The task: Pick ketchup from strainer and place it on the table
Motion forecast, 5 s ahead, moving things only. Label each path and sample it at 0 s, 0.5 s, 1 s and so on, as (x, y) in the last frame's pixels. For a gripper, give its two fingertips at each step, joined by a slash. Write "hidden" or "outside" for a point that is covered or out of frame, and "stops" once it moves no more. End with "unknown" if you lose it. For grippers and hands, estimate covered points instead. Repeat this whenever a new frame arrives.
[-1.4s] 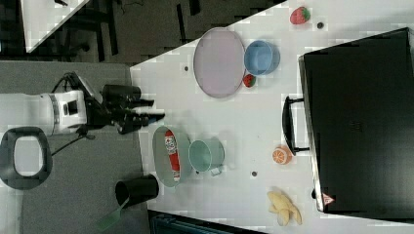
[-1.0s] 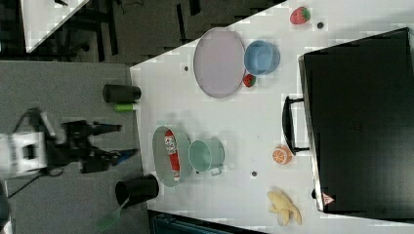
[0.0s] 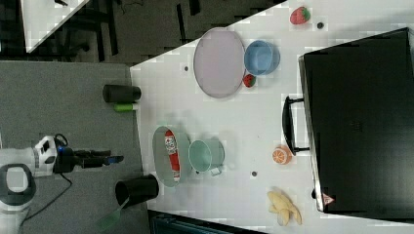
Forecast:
red ketchup bottle: (172, 153) (172, 153) (172, 153) (172, 153) (172, 153) (171, 154) (158, 154) (125, 149) (160, 117) (189, 114) (214, 124)
black two-finger gripper: (111, 153)/(124, 158) (125, 161)/(135, 160) (152, 161)/(160, 158) (170, 158)/(176, 155) (171, 153)/(177, 151) (171, 150)/(176, 149) (155, 153)/(166, 152) (119, 149)/(133, 146) (154, 116)/(170, 114) (185, 113)/(199, 112) (212, 124)/(224, 123)

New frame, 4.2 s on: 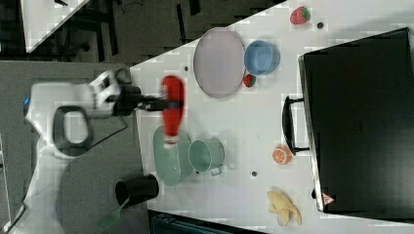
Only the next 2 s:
red ketchup bottle: (173, 107) (197, 117) (222, 128) (238, 131) (245, 126)
black two-finger gripper: (166, 105)/(182, 104) (193, 116)/(207, 115) (220, 128)/(232, 127) (237, 134)/(247, 132) (240, 132)/(249, 129)

